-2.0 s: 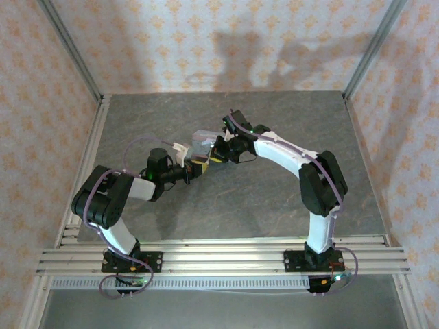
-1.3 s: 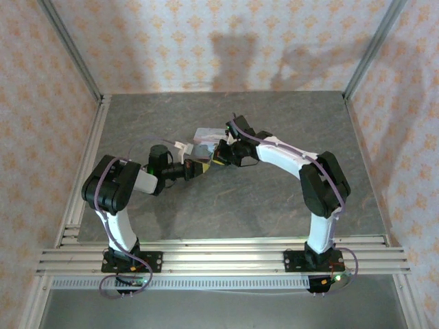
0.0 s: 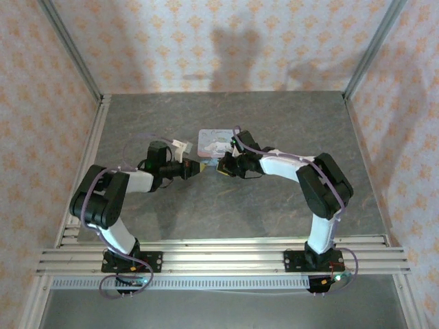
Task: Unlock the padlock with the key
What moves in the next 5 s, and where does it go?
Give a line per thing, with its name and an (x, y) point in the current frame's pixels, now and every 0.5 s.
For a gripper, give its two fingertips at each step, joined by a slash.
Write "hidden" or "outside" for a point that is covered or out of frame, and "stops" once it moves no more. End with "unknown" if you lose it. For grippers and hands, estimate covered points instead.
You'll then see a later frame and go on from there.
robot's left gripper: (204, 166)/(204, 166) (201, 163)/(201, 164) (200, 158)/(200, 158) (200, 154)/(200, 155) (201, 155)/(201, 155) (199, 158)/(203, 161) (201, 158)/(204, 161) (203, 161)/(205, 164) stops
robot's right gripper: (219, 169)/(220, 170) (221, 169)/(229, 174) (218, 142)/(224, 145) (206, 147)/(209, 148) (206, 148)/(206, 148) (208, 156)/(208, 156) (208, 158)/(208, 158) (207, 158)/(208, 158) (208, 157)/(208, 157) stops

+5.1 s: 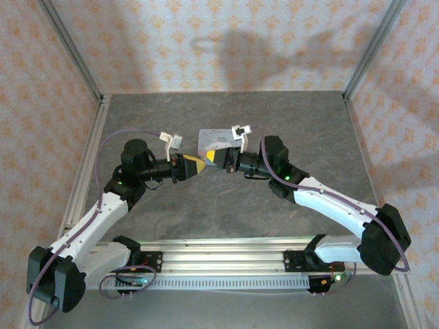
small silver key: (206, 163) (204, 165) (202, 167) (197, 174) (192, 180) (192, 179) (192, 179) (193, 180) (198, 179) (207, 173) (211, 168)
robot's left gripper: (203, 162)/(205, 164) (204, 160)/(204, 160) (202, 162)/(202, 162) (192, 172)/(192, 172) (188, 178)/(188, 178) (188, 179)/(188, 179) (188, 179)/(188, 179) (188, 181)/(188, 181) (194, 184)/(195, 184) (206, 178)/(206, 178) (207, 168)/(207, 168)
robot's right gripper: (208, 154)/(208, 154) (208, 155)/(208, 155) (210, 153)/(215, 153) (215, 164)/(229, 165) (217, 169)/(228, 169) (218, 166)/(228, 166) (216, 165)/(225, 165) (218, 164)/(222, 164) (216, 166)/(219, 166) (215, 164)/(218, 164) (215, 162)/(218, 163)

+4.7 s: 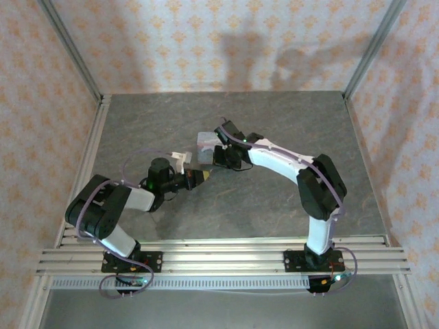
small silver key: (211, 171) (211, 166) (211, 164) (211, 166) (211, 166) (211, 164) (210, 163) stops
robot's left gripper: (208, 174)/(208, 174) (208, 167)/(208, 167) (208, 167)/(208, 167) (208, 170)/(208, 170) (208, 169)/(208, 169) (208, 166)/(208, 166) (208, 165)/(208, 165) stops

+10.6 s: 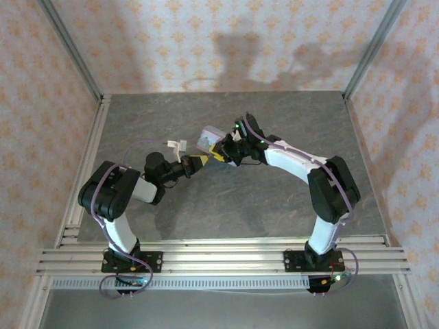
pastel tin box: (220, 147) (221, 147) (223, 148) (224, 150) (224, 150) (227, 150) (229, 150) (231, 149) (233, 150) (235, 150) (236, 150)
small blue padlock: (214, 152) (216, 152) (218, 152) (219, 154) (219, 154) (222, 155) (224, 155) (226, 156) (226, 160) (227, 165) (228, 169)
small silver key: (209, 156) (210, 156) (214, 157) (214, 158) (215, 158) (217, 158) (220, 158) (223, 158) (224, 163) (225, 168) (226, 172)
robot's left gripper: (207, 158)/(207, 158) (207, 156)/(207, 156) (211, 159)/(211, 159) (211, 159)/(211, 159) (212, 159)/(212, 159) (213, 159)/(213, 159) (215, 158)/(215, 158) (221, 159)/(221, 159) (224, 165)/(224, 165) (227, 170)/(227, 170) (224, 174)/(224, 174)
robot's right gripper: (212, 153)/(214, 155) (213, 152)/(215, 154) (216, 153)/(217, 155) (218, 154)/(220, 157) (219, 155)/(220, 157) (219, 155)/(221, 157) (220, 155)/(222, 157) (224, 156)/(226, 158) (227, 162)/(228, 163) (229, 166)/(231, 167) (226, 169)/(229, 171)

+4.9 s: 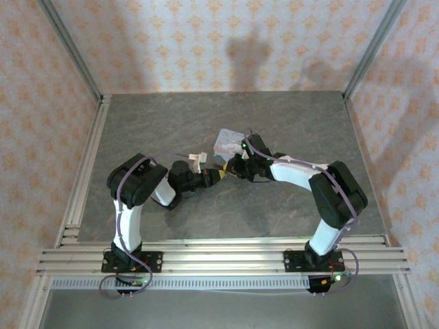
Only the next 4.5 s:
robot's right gripper: (227, 169)/(229, 171) (223, 167)/(231, 172) (227, 160)/(237, 167) (224, 166)/(234, 173) (224, 163)/(233, 170) (229, 166)/(230, 167) stops

